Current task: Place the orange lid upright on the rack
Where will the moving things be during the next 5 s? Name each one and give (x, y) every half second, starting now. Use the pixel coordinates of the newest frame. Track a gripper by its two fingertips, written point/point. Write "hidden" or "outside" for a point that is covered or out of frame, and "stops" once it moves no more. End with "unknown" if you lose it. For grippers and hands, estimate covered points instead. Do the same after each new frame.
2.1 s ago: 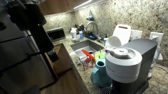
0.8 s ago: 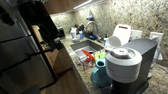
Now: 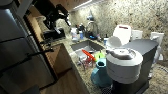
gripper: (70, 26)/(60, 33) (74, 26)/(64, 33) (77, 36)/(67, 42) (77, 38)/(67, 43) (74, 43)/(65, 48) (77, 45)/(69, 50) (81, 44)/(75, 50) (83, 47)/(77, 52) (85, 48)/(79, 53) (87, 50)/(82, 54) (86, 51)/(85, 52)

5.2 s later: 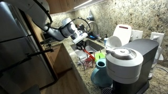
orange lid: (89, 55) (88, 50) (87, 46) (85, 45) (86, 45) (88, 48) (90, 50) (93, 52) (93, 53) stops
gripper: (86, 51)/(84, 52) (86, 47)/(84, 47) (85, 43)/(84, 44) (84, 42)/(83, 42) (84, 42)/(83, 43) (87, 45)/(86, 46) (89, 47)/(88, 47) (94, 50)/(92, 50) (95, 52)/(93, 52) (97, 55)/(95, 55) (97, 55)/(96, 55)

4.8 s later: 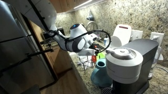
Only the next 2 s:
gripper: (97, 55)/(96, 55) (99, 59)/(94, 59) (102, 60)/(94, 60) (97, 55)/(89, 55) (90, 46)/(82, 46)

